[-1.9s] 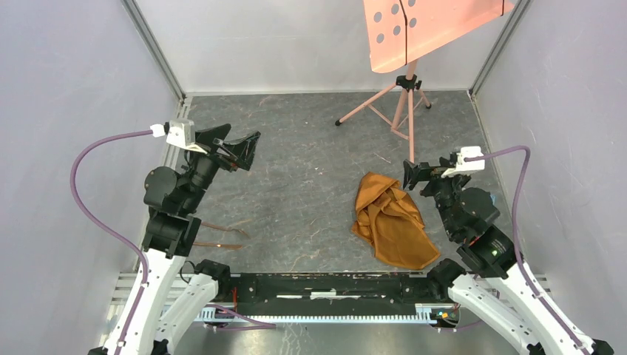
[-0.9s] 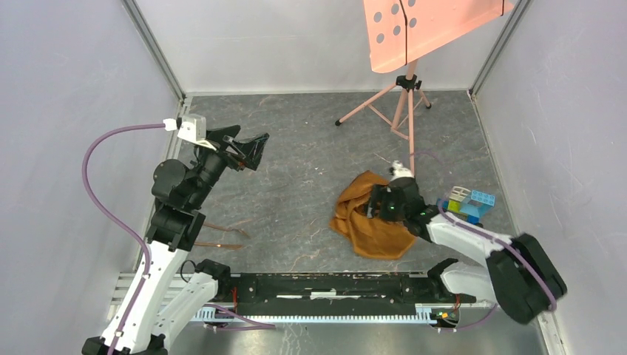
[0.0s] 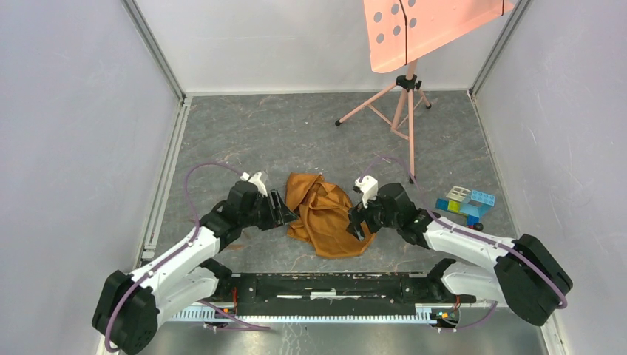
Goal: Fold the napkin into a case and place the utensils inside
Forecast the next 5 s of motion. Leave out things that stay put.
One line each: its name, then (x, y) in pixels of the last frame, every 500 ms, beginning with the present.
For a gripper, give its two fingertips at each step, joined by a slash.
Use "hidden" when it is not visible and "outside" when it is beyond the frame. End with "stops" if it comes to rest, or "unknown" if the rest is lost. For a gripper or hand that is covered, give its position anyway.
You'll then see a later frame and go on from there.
orange cloth napkin: (327, 217) (327, 217) (327, 217) (315, 202) (290, 175) (301, 183) (289, 208) (301, 203) (315, 208) stops
robot's left gripper: (285, 220)/(296, 216) (287, 219)/(296, 216) (287, 216)/(291, 215) (278, 187)/(278, 187) (199, 164)/(199, 164) (238, 144)/(238, 144) (204, 175)/(204, 175) (245, 120)/(245, 120) (248, 143)/(273, 136) (275, 184)/(291, 170) (287, 181)/(295, 171)
robot's right gripper: (346, 228)/(361, 213) (330, 220)/(340, 207) (332, 210)/(341, 201) (343, 187)/(343, 187) (384, 156)/(384, 156) (397, 144)/(397, 144) (406, 159)/(406, 159) (395, 136)/(395, 136) (382, 157)/(405, 150) (355, 198)/(372, 190) (351, 194)/(368, 187)

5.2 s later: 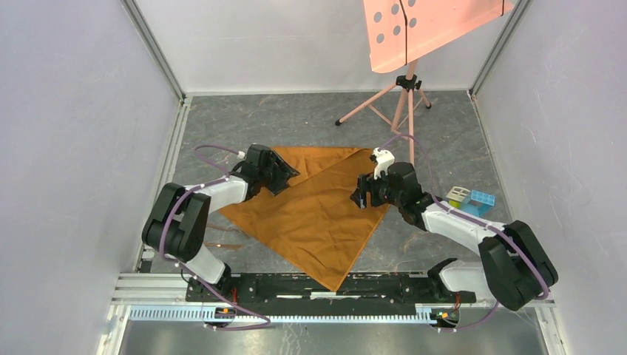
orange cloth napkin: (315, 206) (315, 206) (313, 202) (312, 198) (311, 197) (311, 192) (311, 192) stops
robot's left gripper: (288, 184)/(298, 173) (292, 182)/(295, 178) (291, 126)/(291, 125) (265, 135)/(285, 123) (263, 182)/(283, 171) (261, 180)/(280, 166) (266, 175)/(285, 161) (264, 172)/(284, 161) (267, 161)/(287, 149) (248, 152)/(272, 145) (244, 157)/(269, 151)
robot's right gripper: (351, 196)/(367, 190) (351, 202)/(366, 196) (351, 204)/(366, 199) (358, 203)/(376, 196) (362, 191)/(380, 185) (355, 179)/(376, 171) (363, 176)/(380, 169) (367, 173)/(384, 167) (349, 177)/(369, 164) (342, 251)/(350, 234) (343, 266)/(349, 254)

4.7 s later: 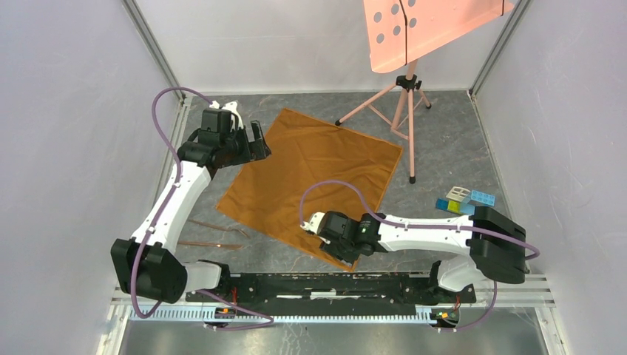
robot's left gripper: (245, 157)/(270, 152) (245, 158)/(269, 152) (245, 159)/(270, 154) (246, 163)/(271, 157) (230, 197)/(253, 183) (214, 222)/(227, 208) (215, 223)/(226, 211) (218, 216)/(228, 205) (226, 207)/(226, 207) (213, 220)/(222, 209) (216, 220)/(222, 212)
robot's right gripper: (343, 258)/(348, 248) (342, 268)/(348, 255) (343, 270)/(349, 257) (343, 261)/(344, 260) (352, 239)/(352, 239) (346, 241)/(346, 241) stops

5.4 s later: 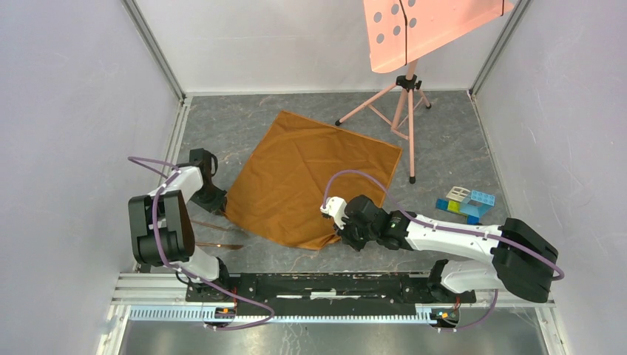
orange cloth napkin: (311, 182) (309, 175) (277, 176) (267, 182) (309, 200) (341, 226) (340, 226) (340, 226) (339, 224) (332, 207) (319, 165)
robot's left gripper: (222, 216)/(224, 214) (225, 205)/(225, 205) (184, 143)/(184, 143) (172, 104)/(172, 104) (245, 89)/(245, 89) (281, 142)/(299, 134) (282, 163)/(298, 161) (287, 163)/(302, 162) (294, 164)/(295, 164) (294, 132)/(294, 132) (266, 89)/(266, 89)
robot's right gripper: (342, 241)/(342, 241) (346, 225)/(346, 225) (337, 201)/(337, 201) (367, 160)/(367, 160) (414, 146)/(414, 146) (397, 145)/(397, 145) (394, 146)/(394, 146) (392, 148)/(392, 148) (391, 150)/(391, 150) (393, 137)/(393, 137) (388, 113)/(388, 113)

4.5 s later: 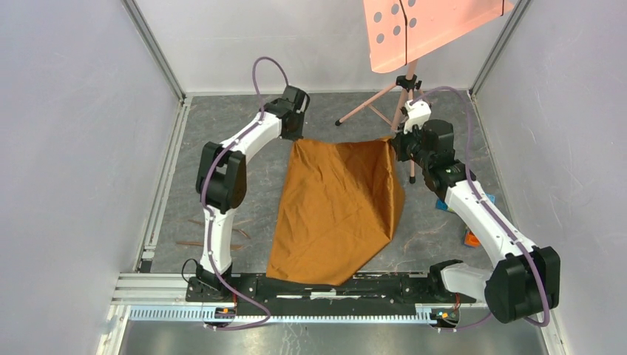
orange cloth napkin: (333, 210) (320, 167) (310, 136) (309, 157) (309, 178) (326, 150) (327, 150) (322, 154) (298, 151) (249, 170) (282, 192)
robot's left gripper: (295, 138)/(295, 138) (269, 90)/(269, 90) (218, 85)/(218, 85) (155, 107)/(155, 107) (245, 70)/(245, 70) (274, 80)/(274, 80) (262, 100)/(262, 100) (260, 114)/(260, 114) (219, 81)/(219, 81) (113, 108)/(113, 108) (208, 75)/(208, 75)
robot's right gripper: (392, 140)/(392, 140) (388, 113)/(388, 113) (400, 116)/(400, 116) (410, 134)/(410, 134) (406, 118)/(406, 118) (398, 124)/(398, 124) (382, 148)/(382, 148) (378, 173)/(378, 173) (380, 145)/(380, 145) (393, 170)/(393, 170) (398, 143)/(398, 143)

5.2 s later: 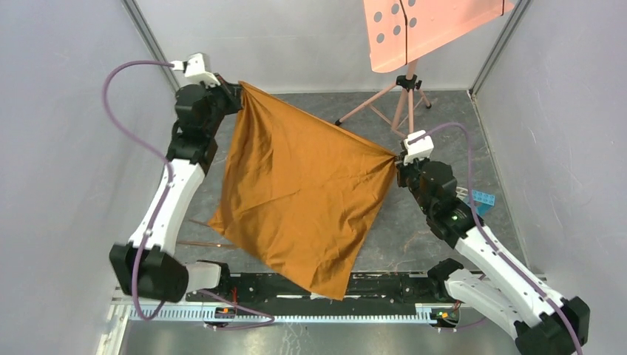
orange cloth napkin: (299, 193) (320, 173) (316, 179) (312, 185) stops
robot's left gripper: (239, 85)/(239, 85) (266, 99)/(266, 99) (265, 105)/(265, 105) (253, 132)/(253, 132) (237, 151)/(245, 146) (257, 158)/(273, 147) (273, 189)/(291, 178) (259, 185)/(279, 172) (229, 203)/(242, 189) (220, 202)/(235, 188) (219, 203)/(234, 188)
robot's right gripper: (397, 156)/(397, 156) (401, 154)/(401, 154) (388, 161)/(388, 161) (370, 187)/(370, 187) (356, 231)/(365, 225) (359, 212)/(372, 208) (363, 196)/(376, 191) (361, 176)/(381, 169) (374, 208)/(390, 213) (377, 212)/(386, 217) (375, 214)/(382, 218)

